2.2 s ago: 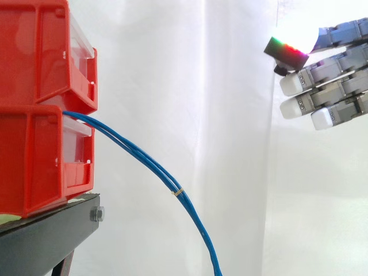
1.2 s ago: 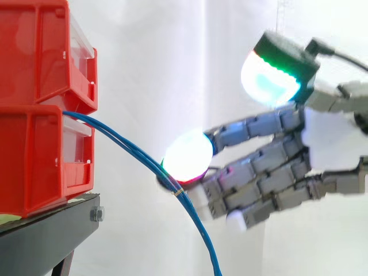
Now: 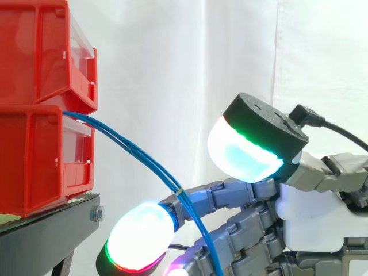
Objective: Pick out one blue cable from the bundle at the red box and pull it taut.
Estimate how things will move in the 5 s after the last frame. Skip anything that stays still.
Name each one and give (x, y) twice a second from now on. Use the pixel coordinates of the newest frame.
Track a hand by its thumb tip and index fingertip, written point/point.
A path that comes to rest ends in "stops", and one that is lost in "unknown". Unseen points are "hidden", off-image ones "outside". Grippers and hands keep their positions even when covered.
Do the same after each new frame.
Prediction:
blue cable: (164, 171) (168, 170) (180, 165) (191, 160) (197, 154) (199, 150) (200, 142) (203, 141) (207, 142) (203, 134) (203, 123)
blue cable: (162, 175) (164, 174) (175, 167) (185, 160) (191, 154) (193, 148) (194, 141) (197, 140) (200, 142) (195, 130) (198, 119)
blue cable: (162, 173) (166, 172) (176, 166) (186, 160) (193, 153) (194, 148) (195, 140) (198, 140) (201, 141) (197, 130) (199, 120)
five-fingered robot hand: (224, 150)/(135, 243) (220, 152)/(145, 232) (217, 147)/(162, 212) (214, 141)/(179, 191) (206, 130)/(184, 178) (200, 130)/(182, 168) (193, 121)/(175, 158) (196, 120)/(177, 157) (201, 121)/(182, 158) (206, 118)/(178, 146) (216, 114)/(181, 134)

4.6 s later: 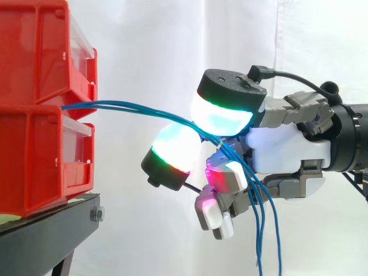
blue cable: (202, 132) (203, 121) (208, 121) (211, 122) (205, 119) (208, 118) (215, 115) (226, 109) (223, 121) (220, 120) (219, 118)
blue cable: (194, 128) (198, 117) (204, 119) (208, 121) (202, 119) (206, 119) (212, 126) (218, 144) (218, 132) (219, 133) (216, 137)
blue cable: (196, 128) (200, 118) (206, 120) (210, 122) (204, 119) (208, 120) (214, 125) (222, 138) (225, 135) (225, 136) (219, 139)
five-fingered robot hand: (208, 117)/(178, 144) (218, 113)/(182, 132) (222, 114)/(183, 132) (221, 112)/(183, 132) (209, 107)/(181, 132) (216, 109)/(186, 125) (226, 115)/(191, 119) (236, 125)/(195, 117) (230, 100)/(185, 128) (203, 99)/(182, 127) (206, 103)/(183, 128)

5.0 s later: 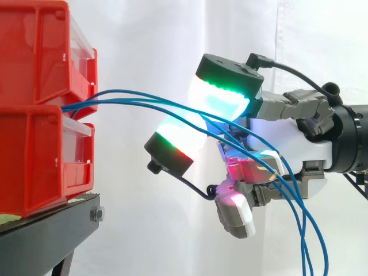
blue cable: (219, 118) (216, 120) (223, 113) (229, 106) (226, 104) (225, 109) (232, 122) (236, 122) (235, 114) (232, 106) (230, 104)
blue cable: (216, 137) (214, 137) (212, 137) (210, 136) (170, 156) (169, 155) (173, 155) (176, 150) (168, 151) (161, 152) (161, 152)
blue cable: (219, 139) (217, 139) (215, 138) (213, 137) (217, 134) (224, 129) (227, 137) (231, 137) (234, 129) (233, 122) (230, 122)
five-fingered robot hand: (206, 103)/(183, 128) (208, 105)/(183, 129) (224, 101)/(198, 123) (240, 98)/(212, 117) (239, 99)/(211, 116) (243, 109)/(213, 125) (255, 125)/(225, 140) (260, 125)/(232, 140) (251, 111)/(223, 126) (243, 98)/(214, 113) (243, 98)/(213, 110)

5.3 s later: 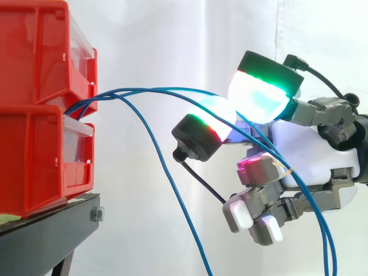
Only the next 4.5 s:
blue cable: (231, 107) (227, 104) (228, 107) (230, 109) (228, 111) (226, 112) (224, 113) (224, 118) stops
blue cable: (160, 154) (155, 156) (152, 157) (138, 165) (135, 167) stops
blue cable: (231, 125) (225, 131) (224, 134) (204, 147) (198, 151) (196, 152) (195, 152) stops
five-fingered robot hand: (244, 102)/(214, 114) (244, 103)/(215, 117) (244, 105)/(216, 122) (239, 101)/(215, 122) (237, 102)/(216, 125) (236, 105)/(217, 128) (235, 108)/(217, 131) (237, 112)/(218, 137) stops

